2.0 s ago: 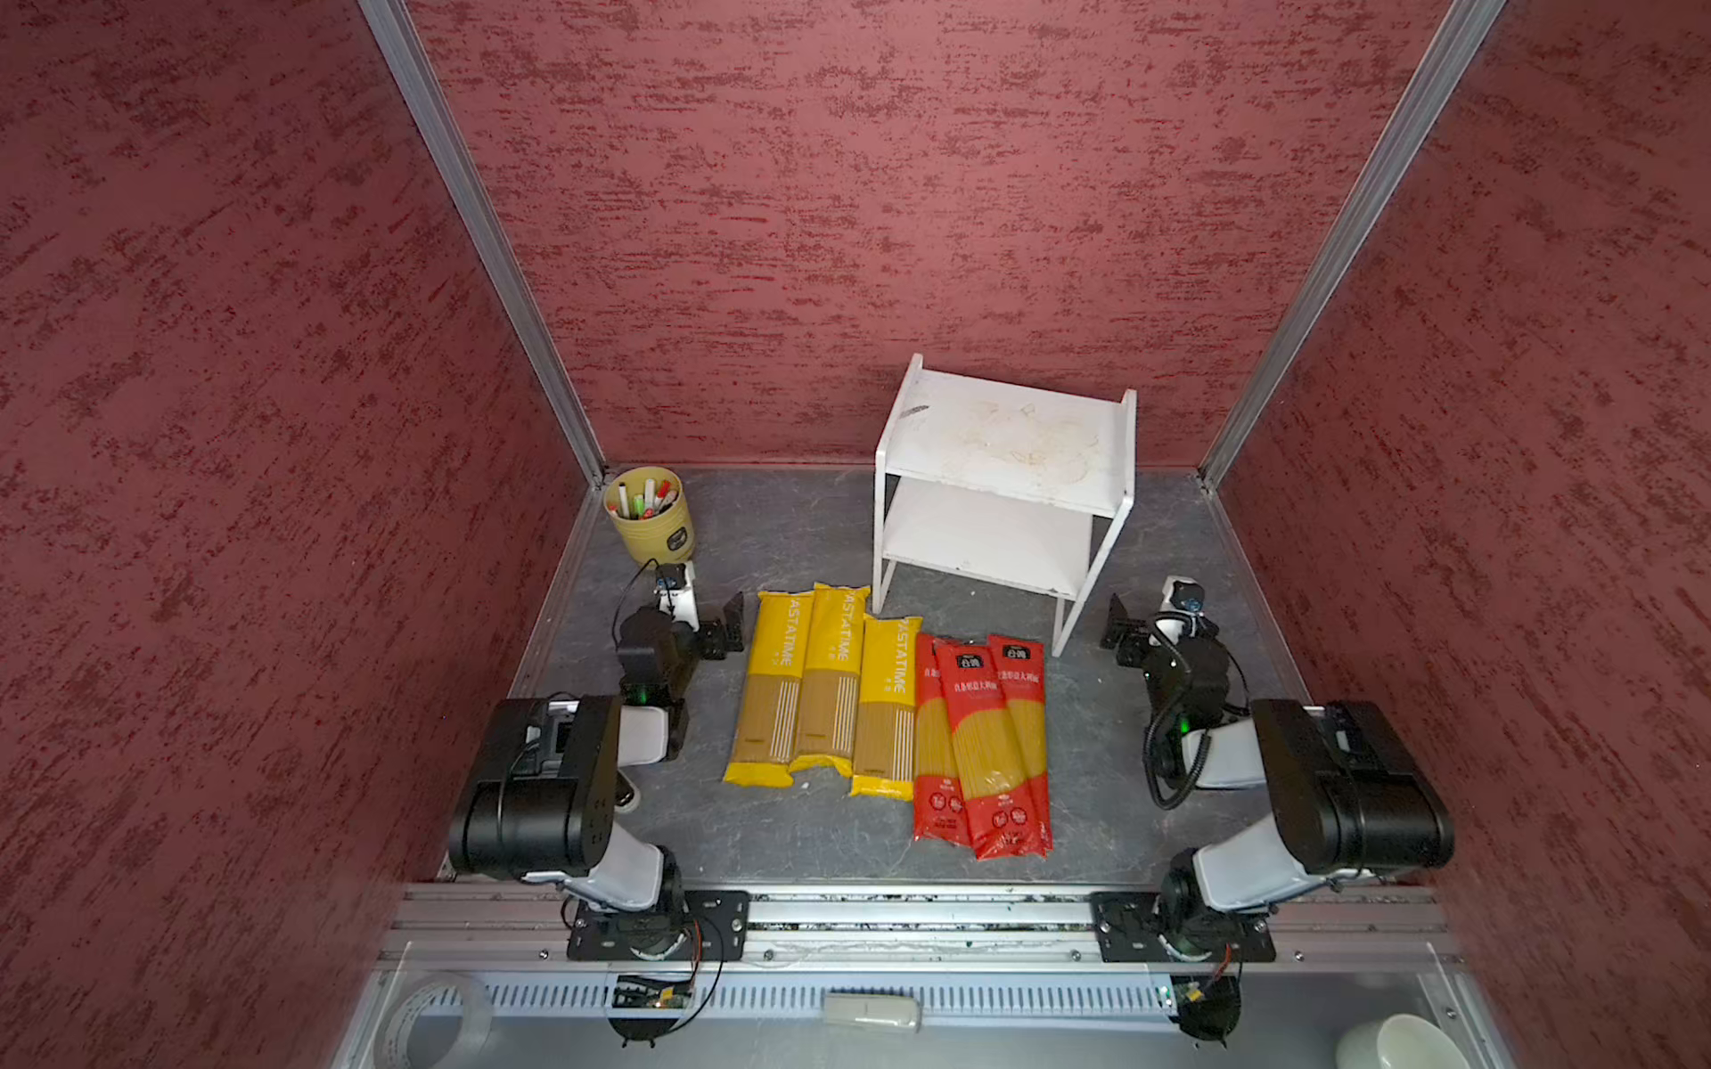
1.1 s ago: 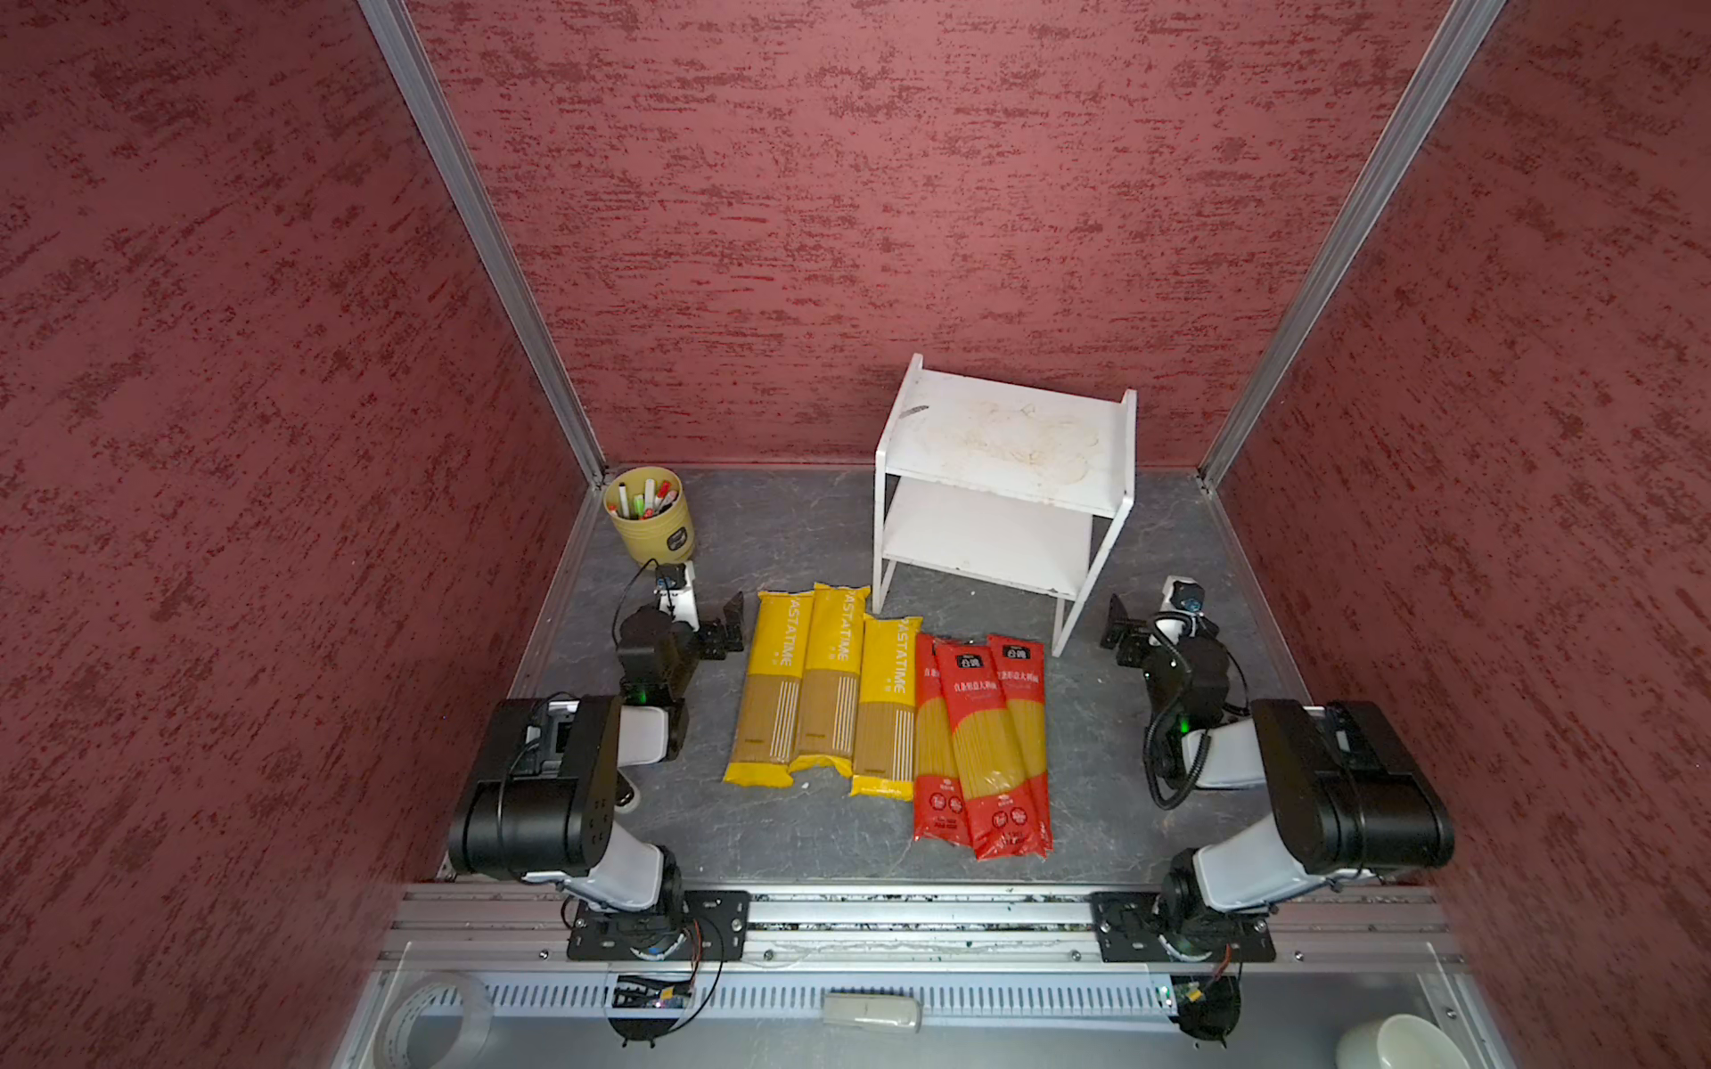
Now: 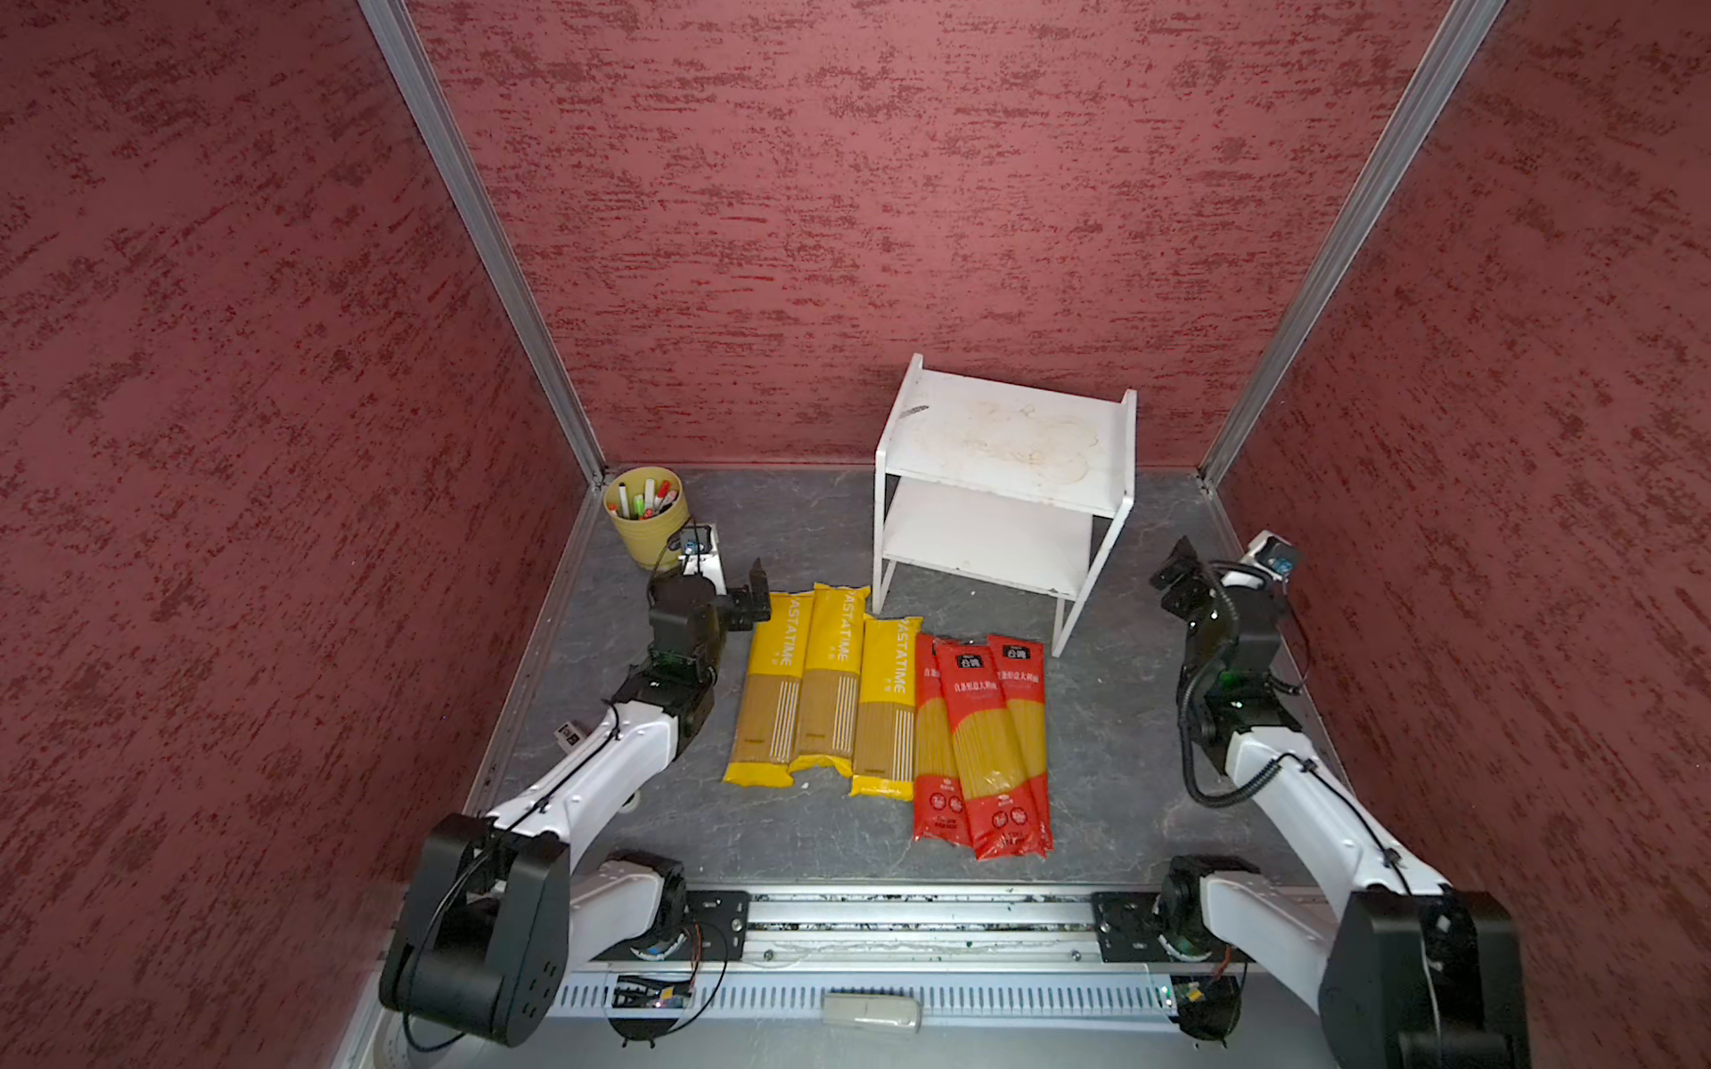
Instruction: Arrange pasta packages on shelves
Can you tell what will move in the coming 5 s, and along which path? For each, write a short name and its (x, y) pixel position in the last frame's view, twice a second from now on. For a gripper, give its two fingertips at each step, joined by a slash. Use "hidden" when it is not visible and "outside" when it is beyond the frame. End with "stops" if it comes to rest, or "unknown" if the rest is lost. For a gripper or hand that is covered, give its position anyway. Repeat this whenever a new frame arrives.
red spaghetti package: (987, 748) (987, 748) (987, 748) (987, 748) (987, 748) (983, 748) (976, 748) (971, 743) (955, 720) (937, 684) (918, 651)
robot's left gripper: (688, 565)/(755, 563) (726, 625)/(781, 602) (833, 685)/(898, 683) (891, 697)/(933, 694) (927, 709)/(954, 707) (935, 703)/(954, 700) (936, 702)/(951, 699) (903, 669)/(922, 662) (862, 639)/(895, 621) (913, 629)/(940, 620) (916, 606)/(923, 603)
robot's right gripper: (1181, 541)/(1244, 576) (1109, 597)/(1145, 625) (1026, 666)/(1059, 677) (982, 722)/(1008, 729) (985, 722)/(1009, 729) (986, 728)/(1006, 736) (971, 732)/(984, 740) (968, 726)/(972, 730) (956, 703)/(958, 705) (931, 654)/(933, 655) (923, 646)/(927, 648)

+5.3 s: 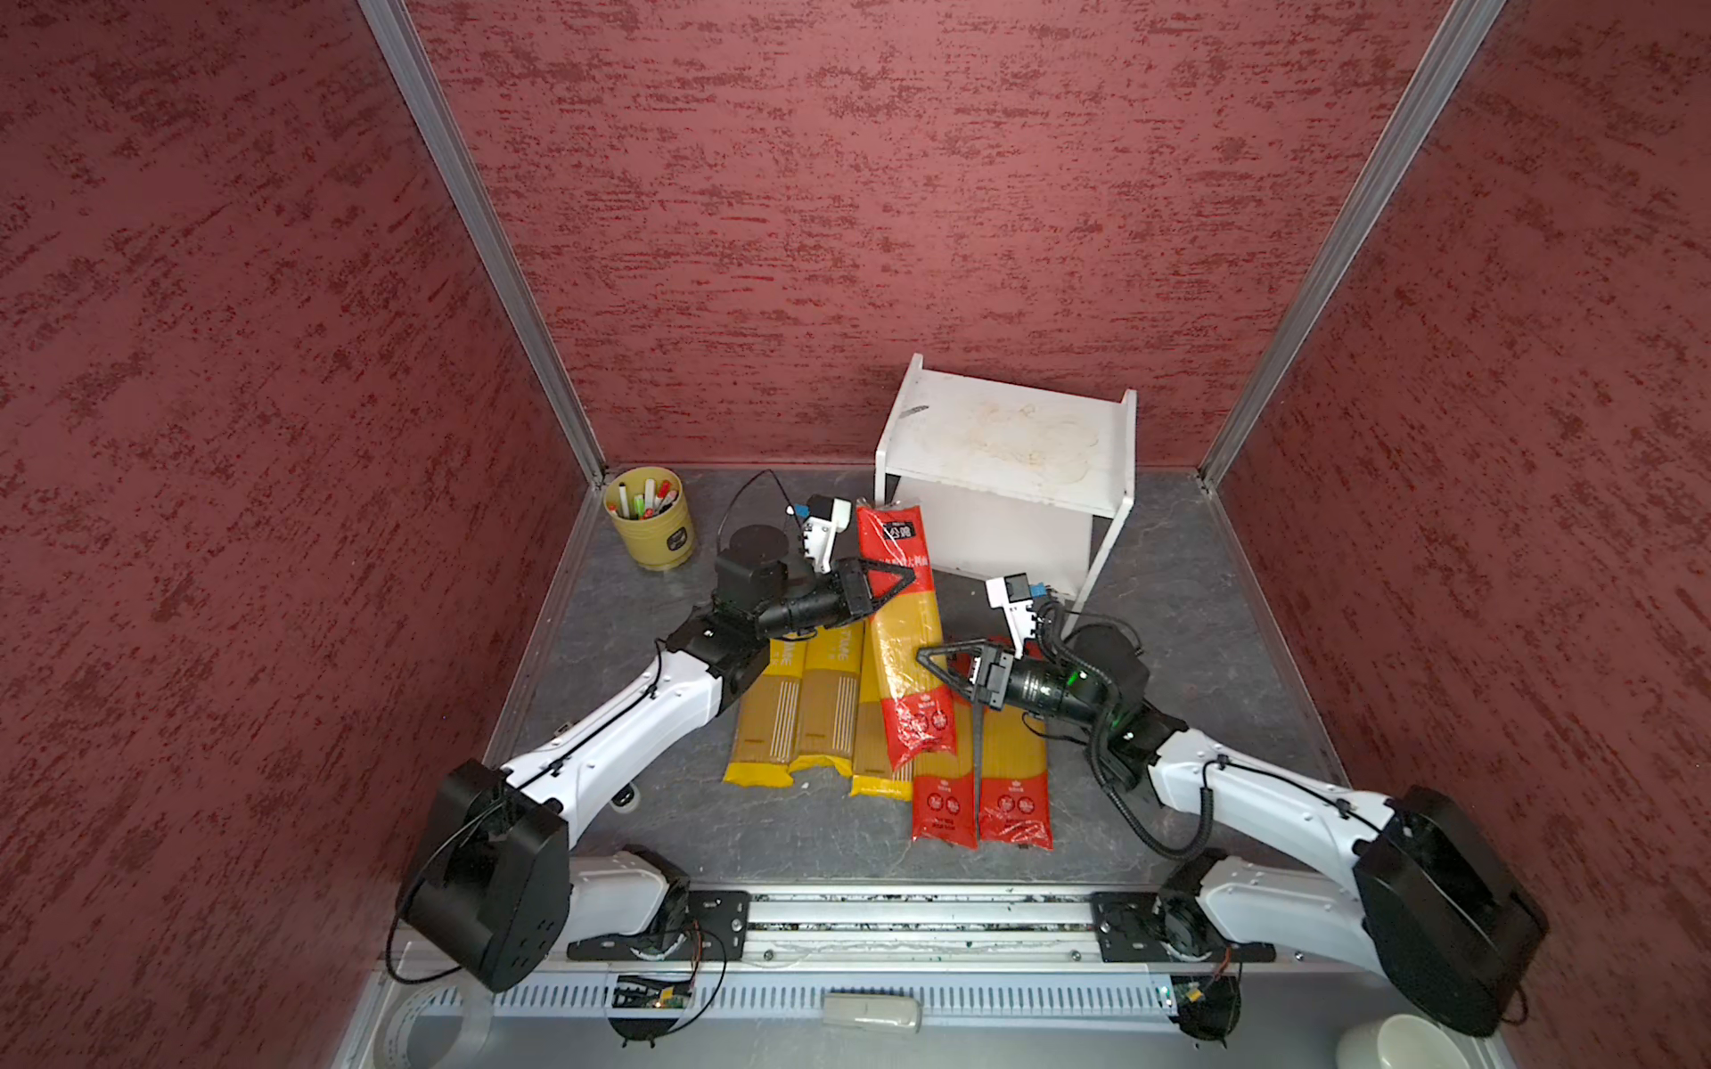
red spaghetti package: (906, 631) (904, 575) (912, 551) (909, 484) (952, 382) (944, 405) (938, 422) stops
robot's left gripper: (906, 577)/(912, 574) (904, 517)/(910, 514) (911, 472)/(926, 460) (849, 445)/(871, 424) (840, 485)/(867, 464) (847, 508)/(877, 488) (873, 529)/(908, 515) (864, 538)/(903, 528) (869, 575)/(915, 573) stops
robot's right gripper: (917, 655)/(924, 653) (912, 652)/(914, 645) (912, 633)/(913, 631) (903, 560)/(907, 561) (927, 448)/(933, 454) (927, 452)/(947, 472) (929, 467)/(940, 480) (932, 500)/(948, 517) (948, 556)/(967, 571) (934, 495)/(944, 519) (919, 476)/(921, 484)

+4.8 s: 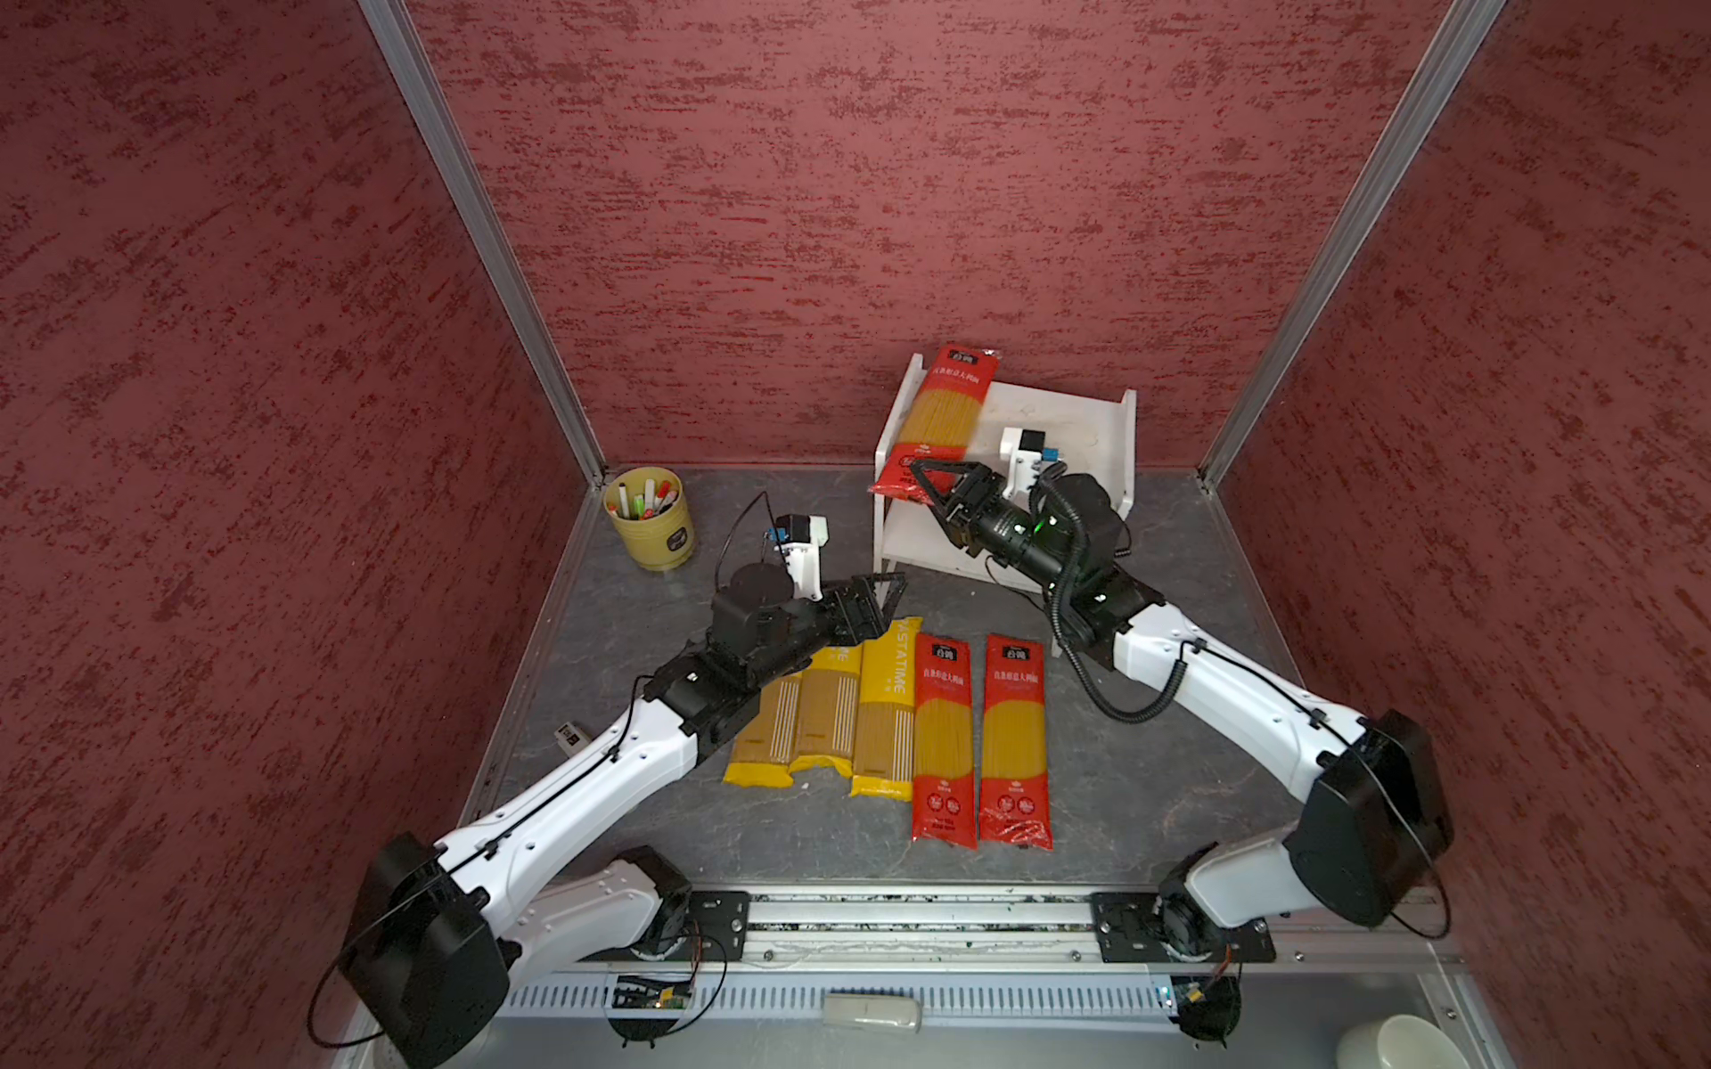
red spaghetti package: (944, 740) (944, 740) (944, 740) (944, 740) (944, 740) (941, 740) (935, 740) (933, 738) (910, 730) (889, 705) (878, 673)
robot's left gripper: (859, 583)/(904, 579) (858, 582)/(903, 578) (851, 590)/(896, 586) (888, 668)/(939, 672) (889, 715)/(932, 713) (898, 718)/(924, 713) (888, 714)/(912, 708) (870, 674)/(894, 666) (827, 636)/(857, 625) (838, 620)/(868, 615) (865, 599)/(885, 600)
robot's right gripper: (918, 462)/(924, 481) (922, 487)/(924, 491) (918, 503)/(932, 521) (936, 638)/(958, 649) (952, 707)/(978, 719) (940, 709)/(960, 720) (933, 709)/(944, 716) (933, 708)/(936, 710) (912, 713)/(915, 713) (883, 668)/(885, 666) (879, 659)/(881, 657)

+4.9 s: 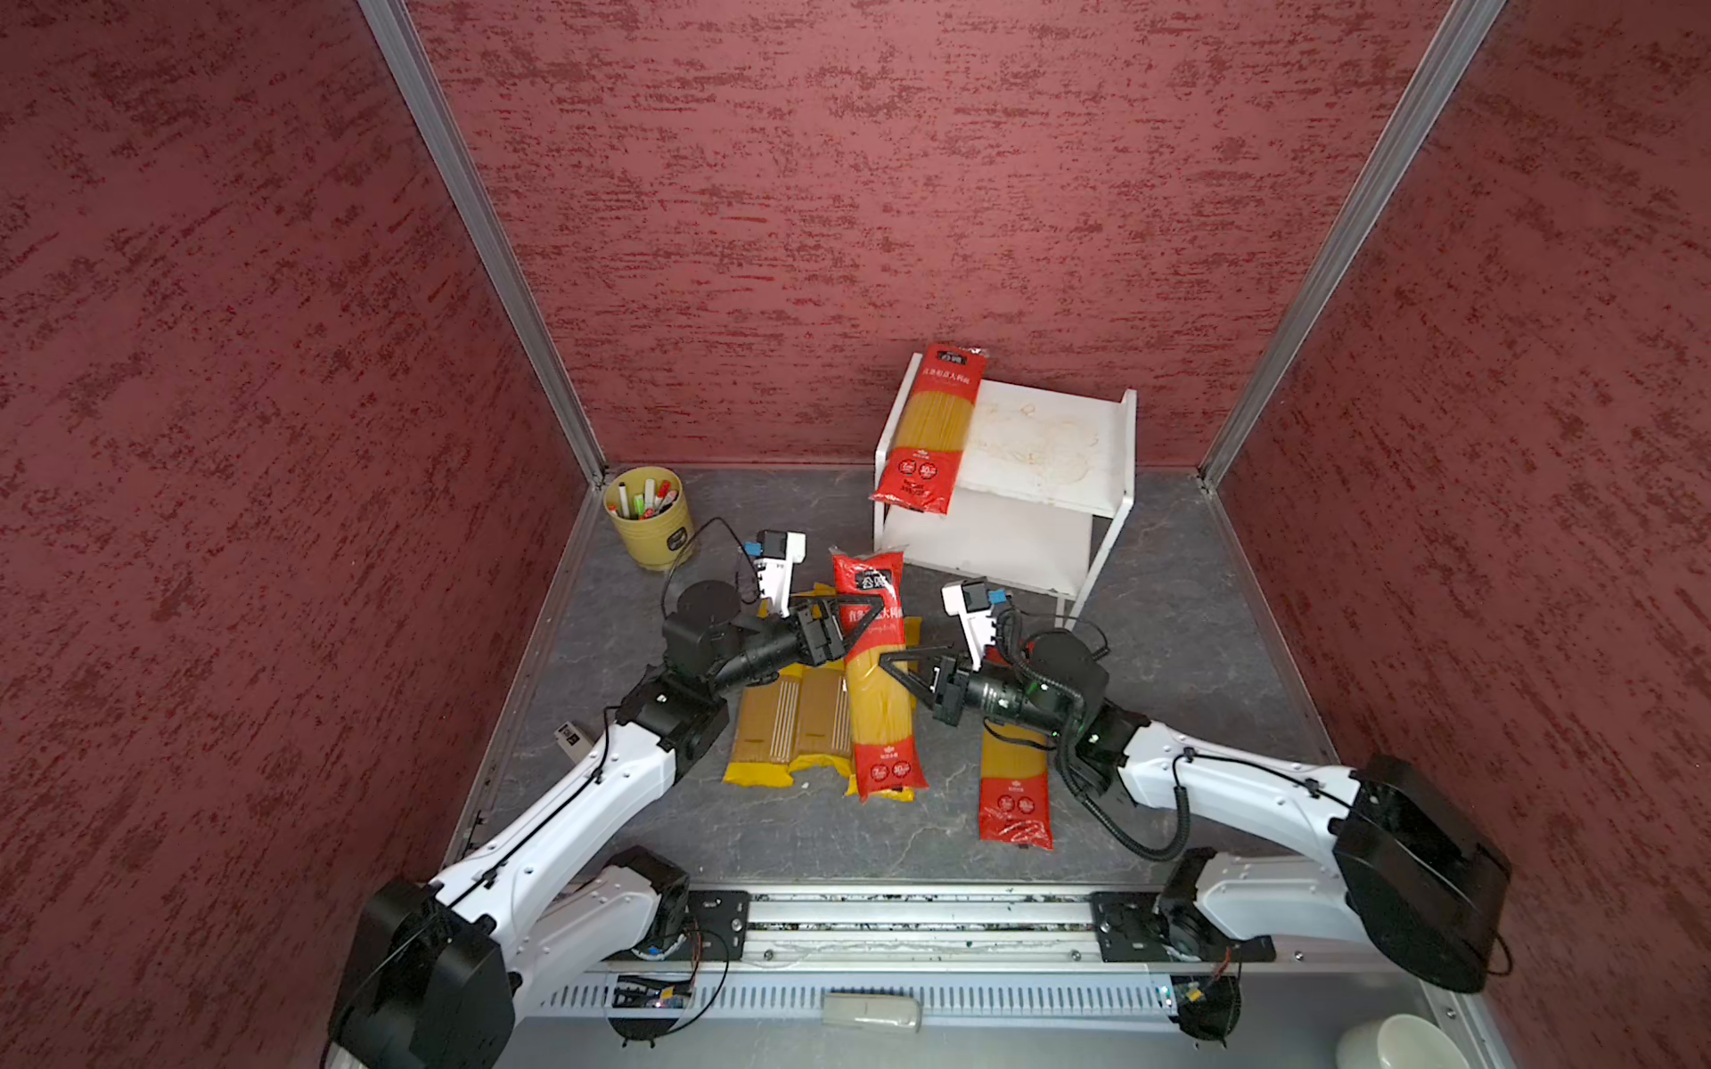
red spaghetti package: (877, 676) (878, 649) (875, 607) (892, 548) (911, 501) (991, 398) (1000, 419) (997, 432) stops
robot's left gripper: (857, 601)/(881, 602) (878, 583)/(887, 585) (872, 545)/(879, 547) (897, 479)/(902, 480) (895, 401)/(913, 398) (838, 434)/(864, 421) (868, 511)/(900, 501) (894, 527)/(928, 520) (915, 544)/(949, 539) (913, 558)/(950, 557) (934, 617)/(978, 633)
robot's right gripper: (880, 659)/(882, 657) (886, 643)/(890, 639) (882, 672)/(894, 651) (879, 668)/(883, 655) (888, 620)/(892, 615) (943, 485)/(949, 489) (962, 470)/(969, 481) (977, 483)/(986, 501) (971, 482)/(979, 494) (984, 514)/(997, 533) (959, 605)/(975, 616)

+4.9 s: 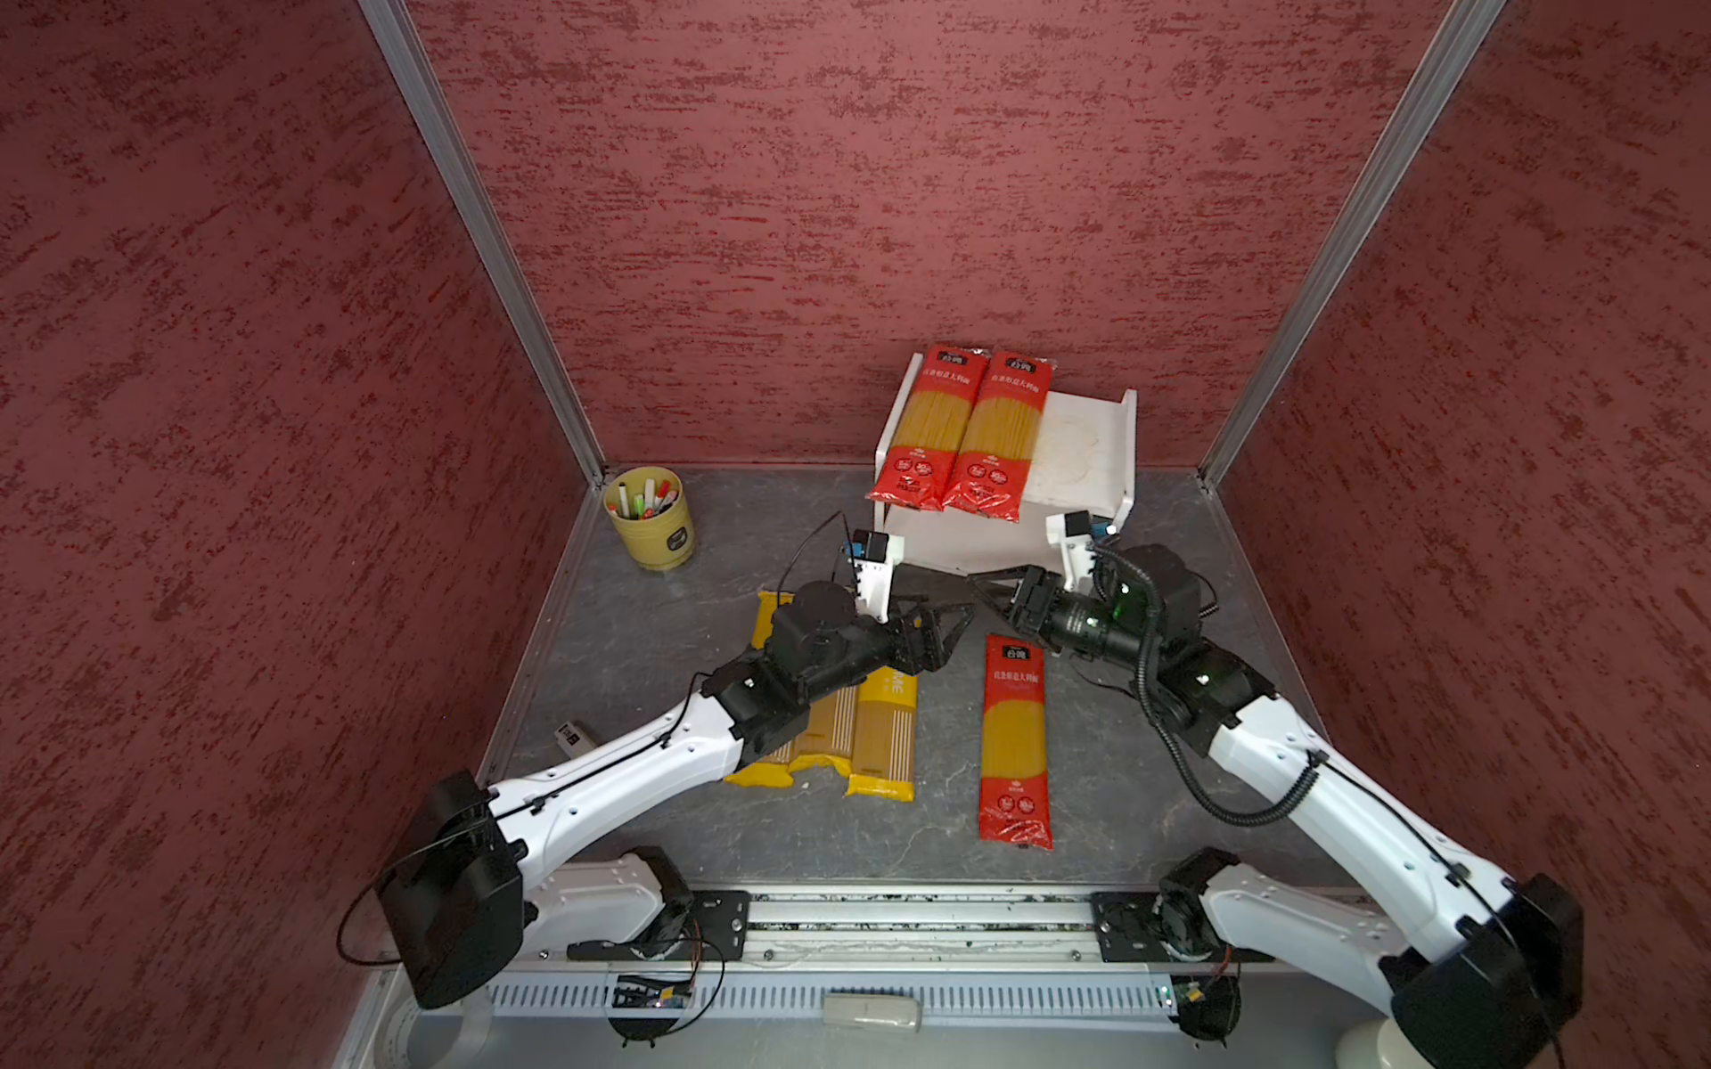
red spaghetti package: (1016, 740) (1016, 740) (1016, 740) (988, 727) (973, 733) (943, 733) (929, 720) (909, 694) (891, 671) (883, 656) (869, 623)
robot's left gripper: (930, 599)/(972, 610) (939, 678)/(987, 696) (932, 684)/(978, 693) (921, 669)/(966, 674) (894, 645)/(938, 645) (840, 630)/(875, 625) (816, 618)/(845, 614) (845, 647)/(870, 644) (860, 621)/(877, 624) (867, 611)/(876, 615) (874, 590)/(880, 594)
robot's right gripper: (965, 582)/(981, 596) (997, 692)/(1019, 704) (1013, 730)/(1052, 749) (992, 723)/(1004, 730) (974, 716)/(978, 719) (942, 717)/(944, 718) (926, 710)/(928, 709) (915, 693)/(917, 693) (889, 657)/(890, 656) (884, 662)/(885, 661) (885, 644)/(887, 642)

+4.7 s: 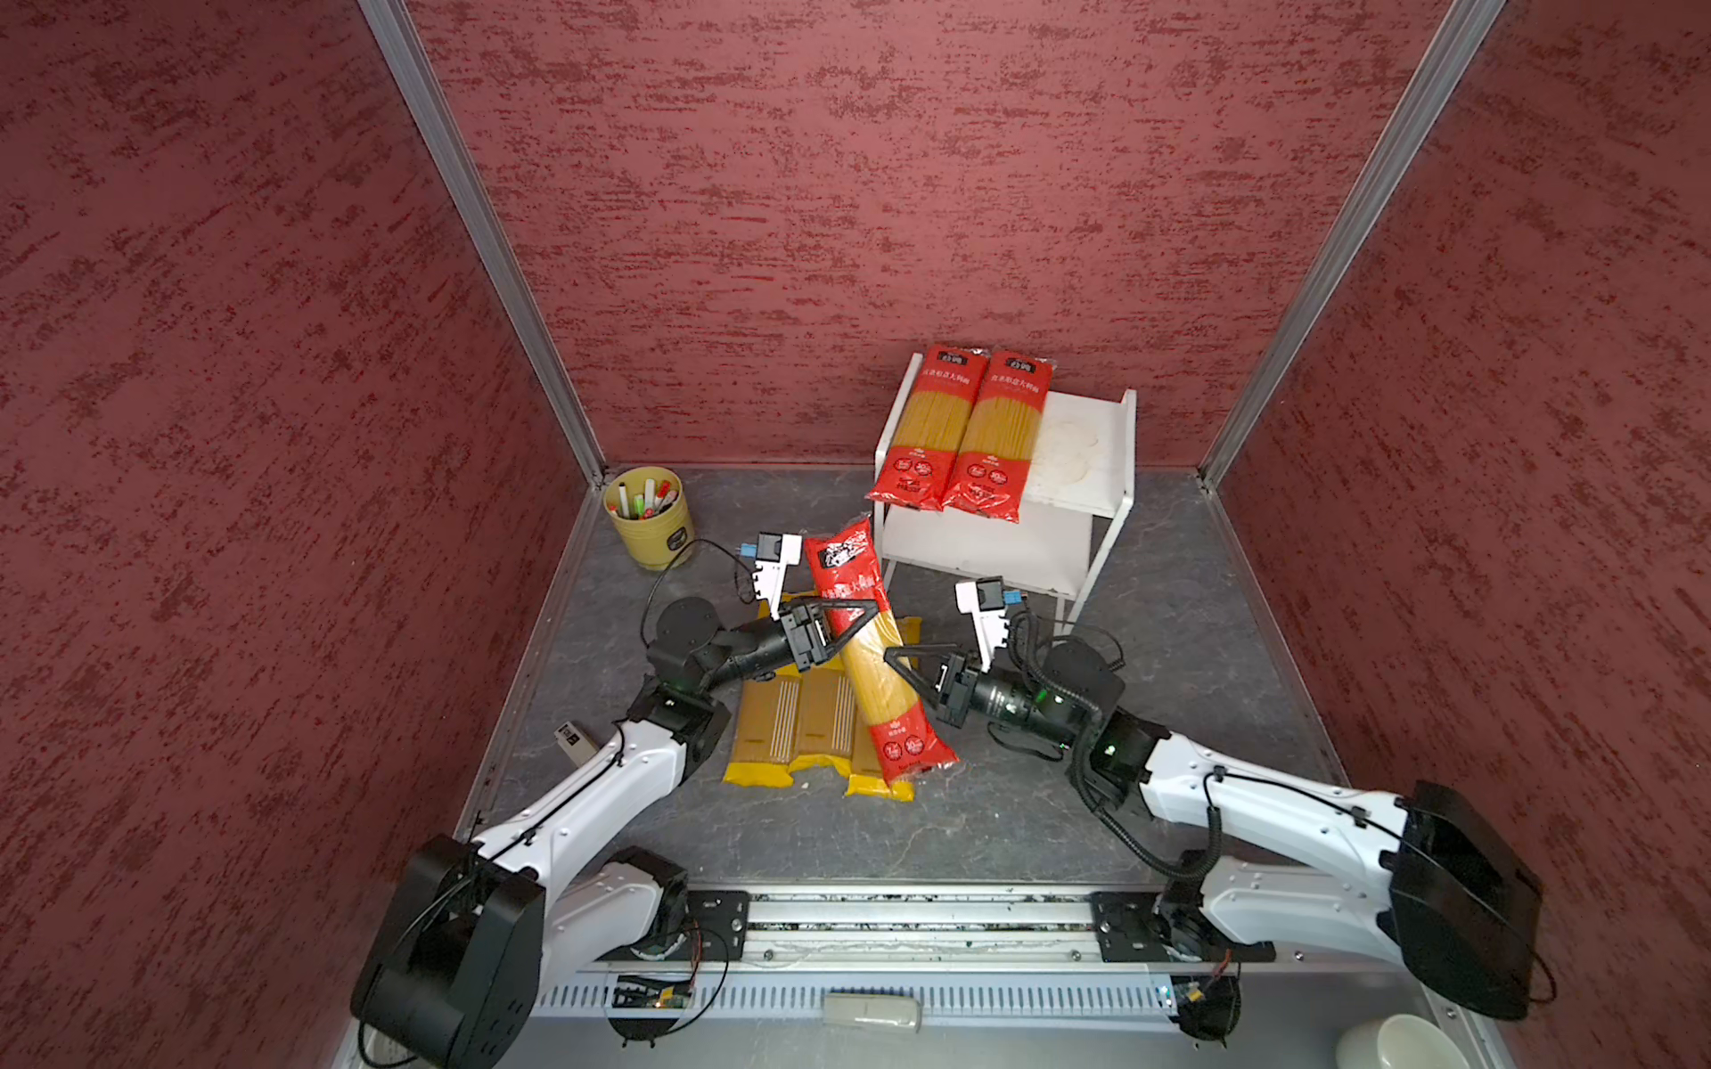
red spaghetti package: (880, 649) (861, 606) (843, 562) (854, 521) (898, 521) (914, 516) (928, 484) (1010, 460) (1066, 429) (1109, 388) (1095, 408)
robot's left gripper: (871, 603)/(876, 606) (872, 574)/(879, 577) (837, 523)/(843, 522) (847, 463)/(852, 460) (901, 467)/(907, 464) (910, 462)/(918, 457) (885, 456)/(905, 447) (931, 522)/(962, 533) (934, 554)/(969, 567) stops
robot's right gripper: (884, 656)/(885, 655) (878, 629)/(884, 622) (861, 632)/(881, 608) (879, 630)/(899, 605) (899, 617)/(905, 603) (911, 603)/(913, 598) (925, 564)/(929, 562) (991, 531)/(996, 534) (1030, 521)/(1037, 526) (1064, 448)/(1071, 457) (1042, 471)/(1046, 482)

